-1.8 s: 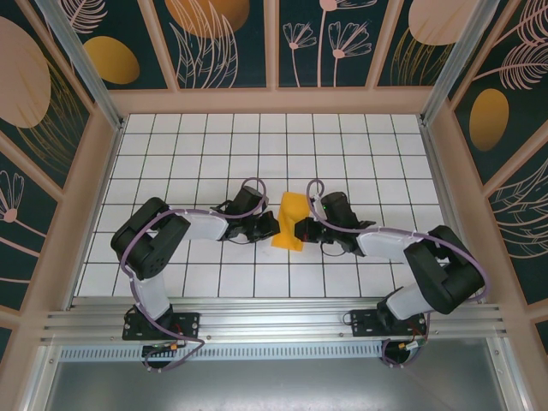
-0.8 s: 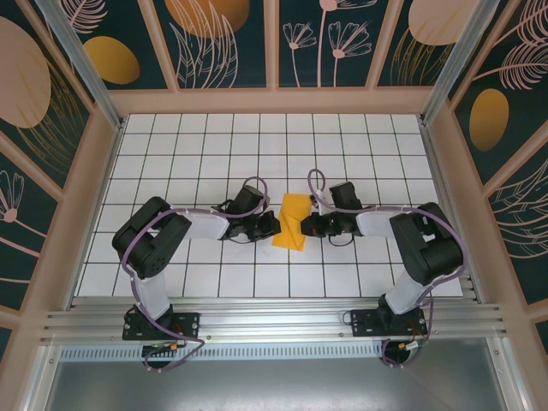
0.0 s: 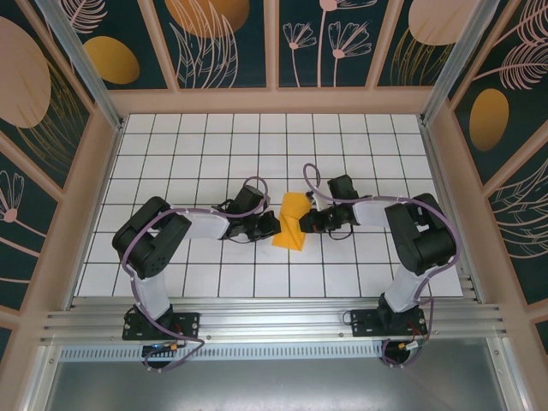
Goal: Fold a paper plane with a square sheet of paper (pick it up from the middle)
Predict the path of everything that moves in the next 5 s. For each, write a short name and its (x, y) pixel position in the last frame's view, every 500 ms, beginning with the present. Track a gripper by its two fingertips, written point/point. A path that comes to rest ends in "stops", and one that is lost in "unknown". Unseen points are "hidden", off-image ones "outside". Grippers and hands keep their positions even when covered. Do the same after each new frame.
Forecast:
robot's left gripper: (279, 231)/(280, 230) (279, 231)/(280, 230) (279, 230)/(281, 230) (279, 230)/(281, 230) (279, 230)/(281, 230) (279, 230)/(281, 230) (278, 228)/(281, 226) (275, 215)/(281, 212) (270, 210)/(281, 204) (275, 217)/(286, 211) (278, 224)/(288, 217)
robot's right gripper: (298, 228)/(299, 228) (298, 228)/(298, 228) (298, 227)/(299, 227) (298, 227)/(299, 227) (296, 223)/(297, 223) (297, 226)/(298, 225) (298, 226)/(299, 226) (294, 227)/(296, 227) (289, 219)/(297, 217) (301, 213)/(303, 214) (302, 218)/(304, 219)

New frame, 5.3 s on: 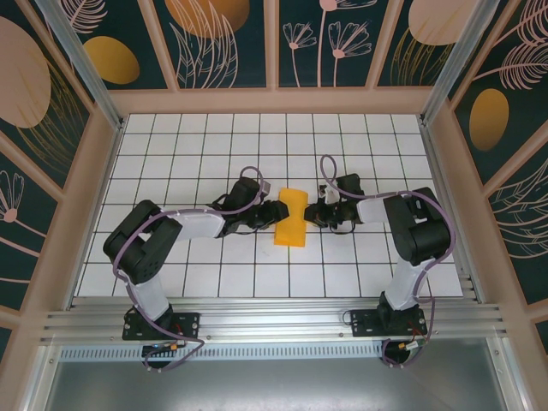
robot's left gripper: (281, 219)/(289, 214) (287, 211)/(293, 208) (294, 225)/(296, 224) (292, 227)/(293, 227) (292, 227)/(293, 227) (292, 227)/(293, 227) (292, 227)/(293, 227) (292, 227)/(294, 227) (282, 219)/(291, 216) (260, 222)/(273, 215) (268, 226)/(280, 218)
robot's right gripper: (302, 218)/(304, 219) (303, 218)/(304, 219) (302, 218)/(303, 218) (301, 214)/(302, 214) (299, 203)/(301, 204) (297, 196)/(299, 197) (296, 189)/(298, 191) (302, 182)/(305, 183) (304, 215)/(306, 216) (299, 222)/(301, 223) (302, 231)/(304, 232)

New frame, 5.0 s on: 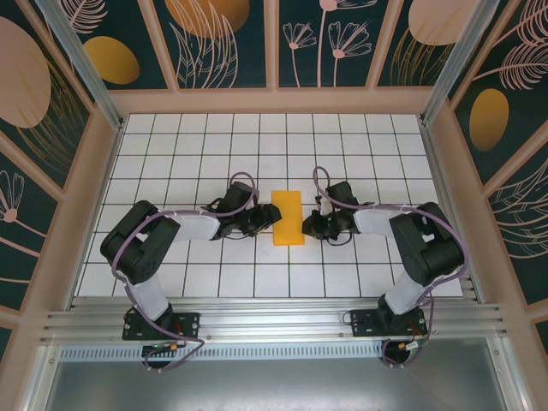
robot's left gripper: (268, 226)/(280, 218) (274, 227)/(284, 220) (279, 224)/(286, 218) (283, 218)/(289, 213) (285, 215)/(291, 210) (285, 215)/(291, 210) (285, 215)/(291, 211) (285, 215)/(291, 210) (282, 216)/(290, 211) (258, 206)/(272, 197) (258, 213)/(265, 209)
robot's right gripper: (302, 231)/(304, 232) (302, 231)/(304, 232) (302, 231)/(304, 231) (306, 218)/(314, 220) (287, 240)/(299, 233) (287, 232)/(295, 225) (283, 236)/(293, 227) (286, 231)/(291, 227) (289, 229)/(289, 229) (289, 219)/(289, 218) (292, 221)/(292, 221)

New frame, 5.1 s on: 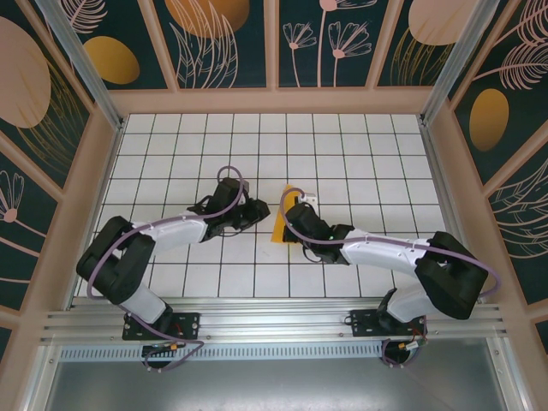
orange paper sheet: (289, 216) (293, 222) (298, 223) stops
robot's left gripper: (263, 215)/(268, 212) (279, 231)/(282, 230) (281, 233)/(283, 232) (281, 233)/(283, 232) (281, 233)/(283, 232) (281, 233)/(283, 232) (281, 233)/(283, 232) (281, 232)/(286, 230) (293, 210)/(297, 207) (298, 214)/(302, 211) (297, 217)/(301, 214)
robot's right gripper: (291, 222)/(292, 222) (294, 231)/(294, 231) (298, 233)/(298, 233) (304, 228)/(304, 228) stops

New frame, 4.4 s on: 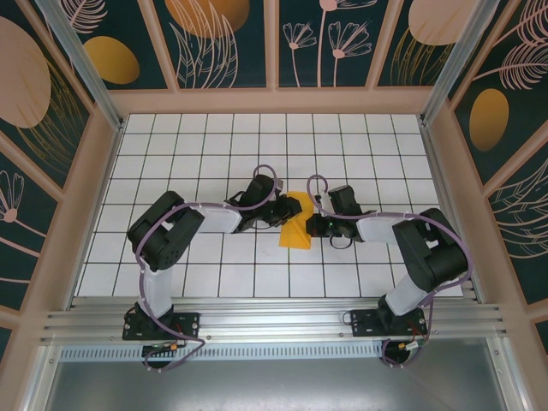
robot's right gripper: (307, 227)/(307, 227) (307, 227)/(307, 227) (305, 224)/(312, 224) (300, 223)/(301, 223) (297, 233)/(298, 233) (301, 237)/(302, 237) (303, 239)/(304, 240) (306, 245)/(308, 245) (308, 246)/(310, 247) (313, 244)/(314, 245) (306, 246)/(307, 247)

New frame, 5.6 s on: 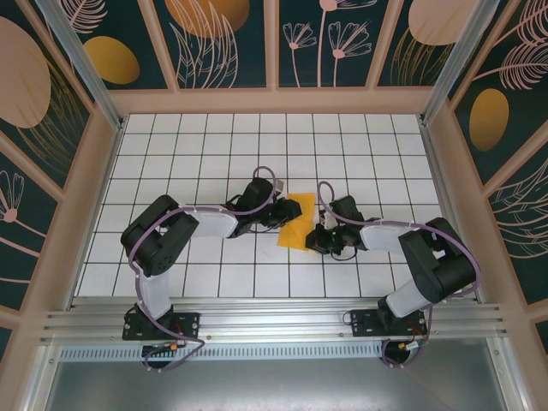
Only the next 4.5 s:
robot's left gripper: (298, 215)/(303, 212) (304, 228)/(308, 225) (301, 225)/(306, 223) (293, 217)/(300, 214) (286, 210)/(293, 207) (272, 198)/(280, 195) (297, 212)/(303, 210) (301, 214)/(306, 212) stops

